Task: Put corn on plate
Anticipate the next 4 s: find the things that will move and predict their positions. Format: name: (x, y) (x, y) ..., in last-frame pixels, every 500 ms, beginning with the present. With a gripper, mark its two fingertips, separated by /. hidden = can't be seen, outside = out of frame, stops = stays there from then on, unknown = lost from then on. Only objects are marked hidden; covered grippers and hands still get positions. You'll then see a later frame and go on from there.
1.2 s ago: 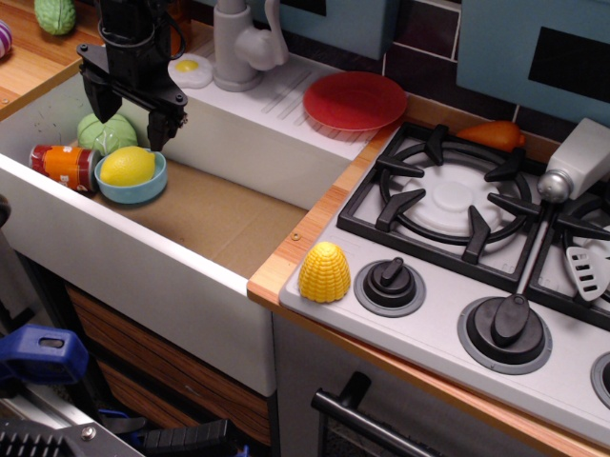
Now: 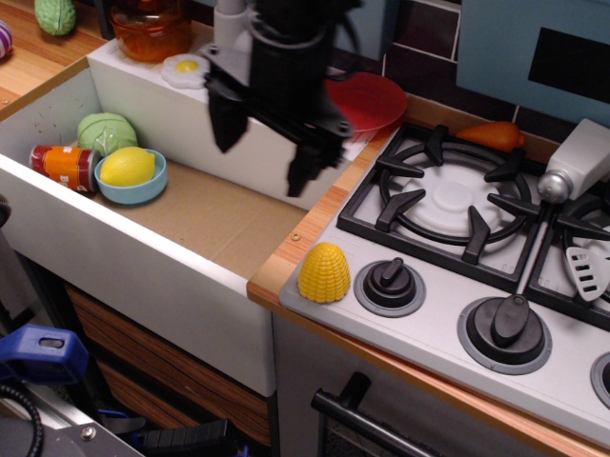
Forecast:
yellow toy corn: (324, 273) (324, 273) (324, 273) (322, 271) (321, 269) (300, 236) (303, 156) (322, 107) (345, 81)
black robot gripper: (224, 152)/(294, 196) (272, 202)/(346, 240) (254, 262)/(326, 304) (266, 264)/(336, 304) (284, 269)/(343, 300) (275, 238)/(324, 263) (281, 158)/(323, 183) (304, 109)/(339, 132) (330, 82)/(361, 104)

